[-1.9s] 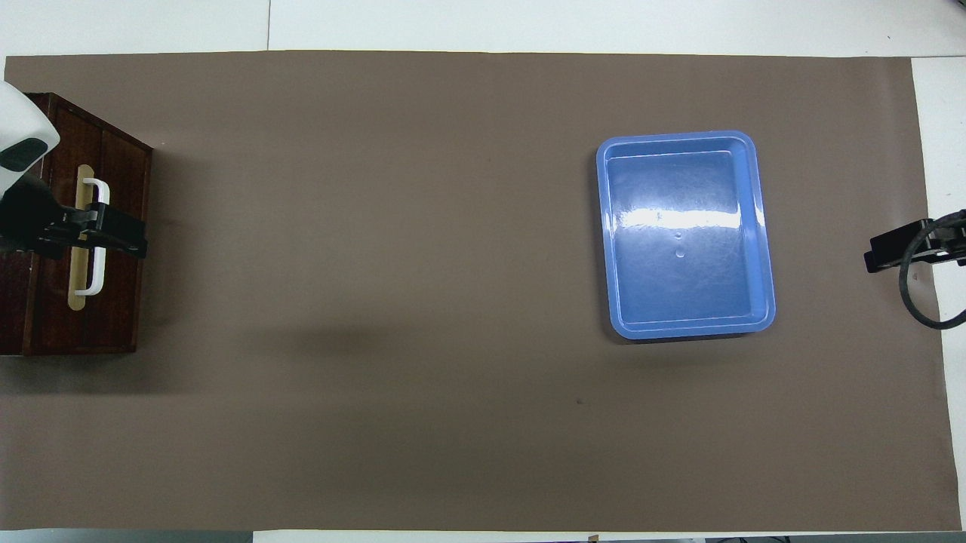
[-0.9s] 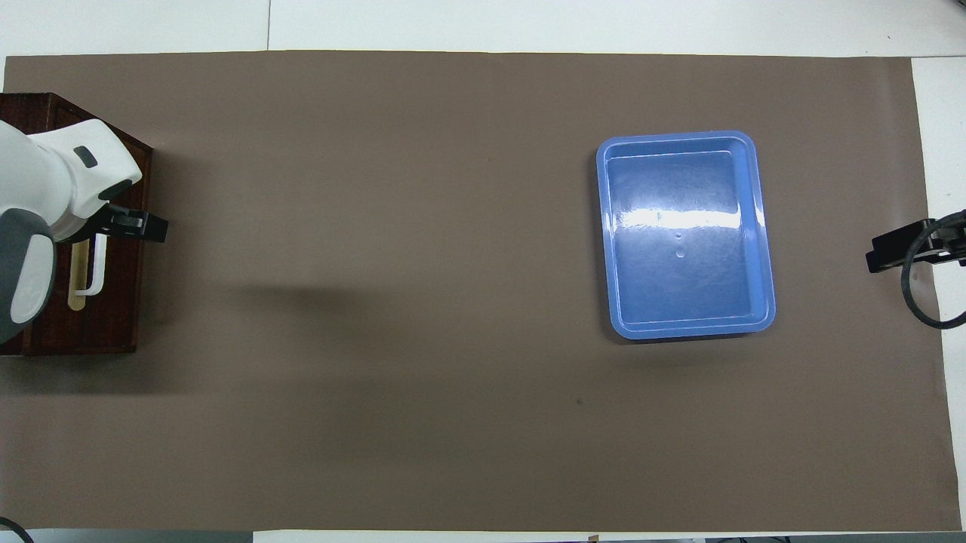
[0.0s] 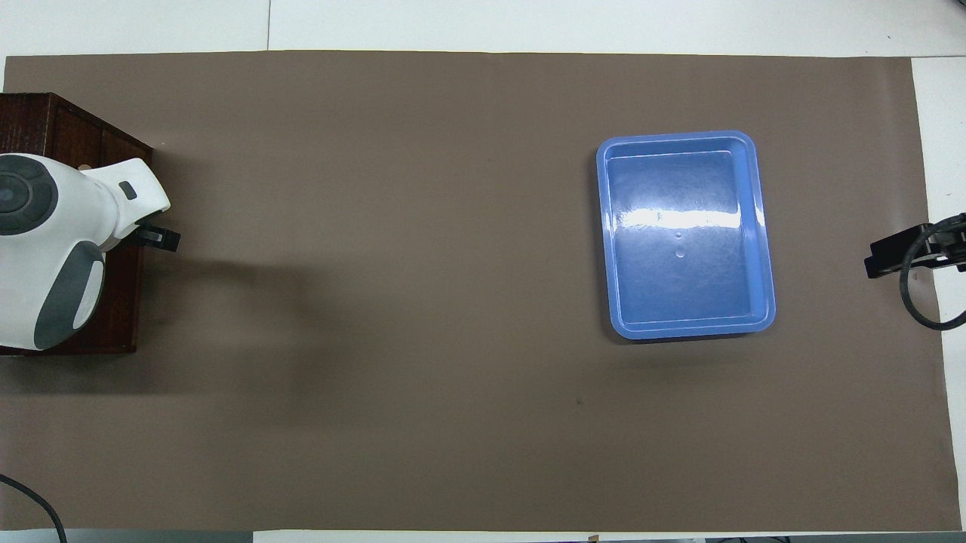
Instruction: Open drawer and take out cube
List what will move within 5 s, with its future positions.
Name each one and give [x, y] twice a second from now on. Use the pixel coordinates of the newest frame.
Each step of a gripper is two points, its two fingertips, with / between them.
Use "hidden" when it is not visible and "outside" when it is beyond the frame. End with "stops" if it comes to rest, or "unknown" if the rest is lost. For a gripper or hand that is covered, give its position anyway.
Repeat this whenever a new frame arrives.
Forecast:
dark wooden drawer with white handle: [21, 229] [49, 229] [116, 231] stops
yellow cube: hidden hidden hidden hidden [122, 258] [122, 258] [122, 258] [122, 258] [122, 258] [108, 240] [218, 216]
robot's left gripper: [158, 237]/[92, 221] [189, 238]/[125, 223] [262, 241]/[201, 229] [248, 231]/[182, 219] [214, 199]/[140, 206] [121, 182]/[67, 232] [68, 213]/[58, 278] [92, 232]/[102, 293] [106, 239]/[118, 296] [89, 228]/[98, 263] [171, 193]/[180, 233]
robot's right gripper: [959, 262]/[874, 268] [957, 270]/[872, 269] [940, 275]/[855, 265] [888, 300]/[812, 267] [835, 316]/[769, 269] [791, 321]/[737, 263] [761, 315]/[714, 254] [746, 310]/[708, 245] [704, 309]/[671, 242] [633, 307]/[609, 238] [569, 312]/[549, 244]

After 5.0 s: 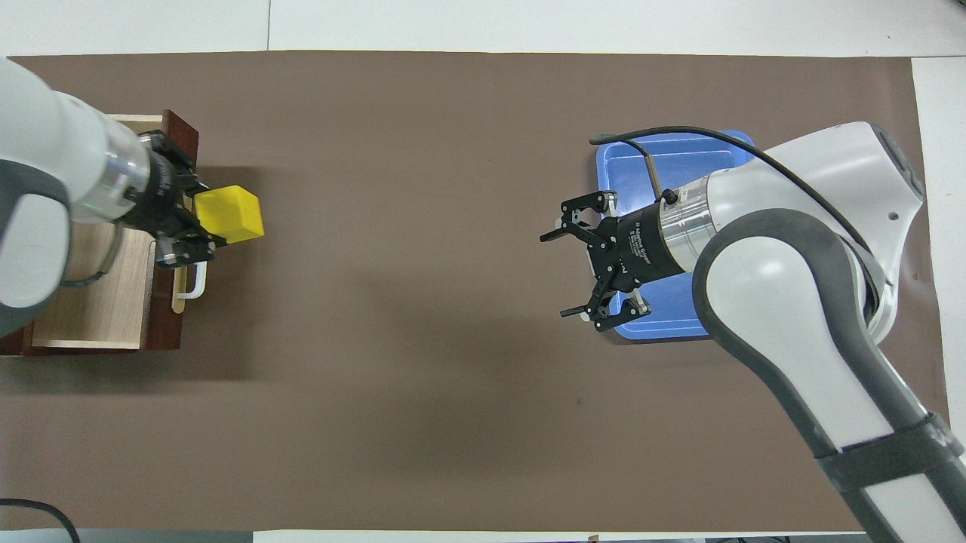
dark wooden drawer with white handle: [116, 231] [116, 231] [116, 231] [116, 231] [116, 231] [116, 231] [116, 231] [116, 231] [116, 231] [116, 231] [86, 231]
yellow cube: [229, 214] [379, 260] [440, 278] [450, 278] [447, 275] [445, 275] [445, 275] [445, 275] [446, 274] [501, 239] [594, 205]
robot's left gripper: [198, 196]/[206, 236] [370, 243]/[380, 280] [423, 268]/[436, 304] [425, 264]/[438, 301] [421, 263]/[435, 299] [418, 262]/[432, 298] [418, 263]/[432, 299] [418, 263]/[432, 299] [360, 230]/[382, 291] [241, 209]/[247, 270] [146, 199]/[140, 261]
robot's right gripper: [565, 310]/[546, 242] [521, 308]/[505, 240] [491, 295]/[476, 231] [468, 301]/[449, 240] [464, 306]/[444, 245] [463, 305]/[444, 246] [456, 296]/[444, 260] [457, 296]/[444, 260] [458, 294]/[445, 258] [505, 264]/[493, 227] [607, 221]/[598, 184]

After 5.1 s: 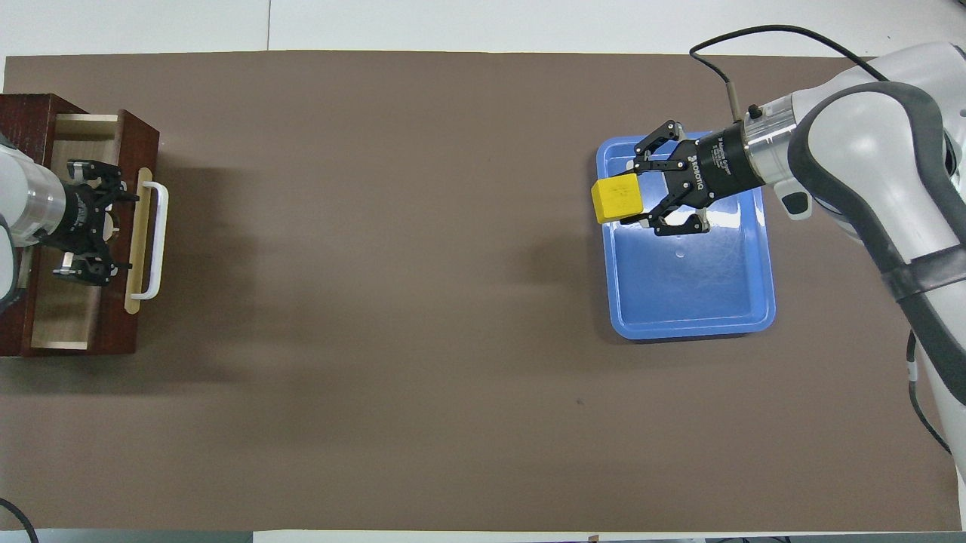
dark wooden drawer with white handle: [77, 231] [20, 231] stops
yellow cube: [617, 198] [674, 211] [688, 232] [682, 243] stops
robot's left gripper: [126, 198]/[120, 261] [65, 208]/[58, 271] [58, 208]/[30, 273] [111, 239]/[38, 278] [126, 253]/[48, 273] [131, 256]/[51, 267] stops
robot's right gripper: [623, 220]/[615, 183] [681, 230]/[673, 197] [691, 251]/[685, 220] [685, 259]/[680, 228] [682, 267]/[676, 237] [686, 277]/[675, 226] [700, 242]/[689, 187] [755, 243]/[726, 186] [832, 235]/[766, 207] [918, 243]/[833, 244] [951, 248]/[866, 257]

